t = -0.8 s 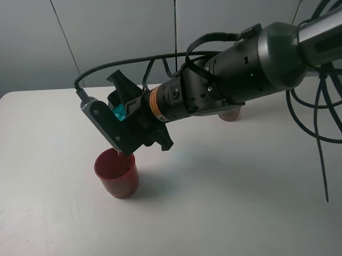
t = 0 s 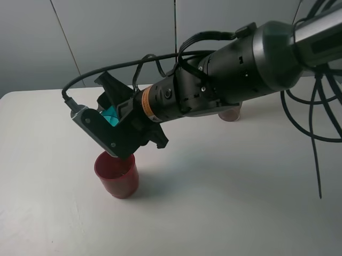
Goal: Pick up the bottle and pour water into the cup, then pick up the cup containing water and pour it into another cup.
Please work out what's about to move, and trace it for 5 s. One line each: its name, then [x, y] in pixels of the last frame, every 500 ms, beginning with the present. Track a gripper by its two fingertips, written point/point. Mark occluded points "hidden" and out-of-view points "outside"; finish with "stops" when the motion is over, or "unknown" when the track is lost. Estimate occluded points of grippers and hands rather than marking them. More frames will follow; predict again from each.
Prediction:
teal translucent cup: [115, 119] [109, 121] [103, 125] [99, 128] [98, 128] [97, 117] [126, 70] [177, 112] [194, 131] [198, 134] [202, 134]
black robot gripper: [113, 133]/[99, 101] [111, 133]/[93, 106] [109, 132]/[83, 111] [108, 129]/[75, 115] [108, 129]/[75, 116] [100, 127]/[75, 107] [110, 84]/[127, 58] [162, 124]/[178, 100] [180, 141]/[195, 119] [182, 141]/[199, 117] [195, 125]/[213, 101]

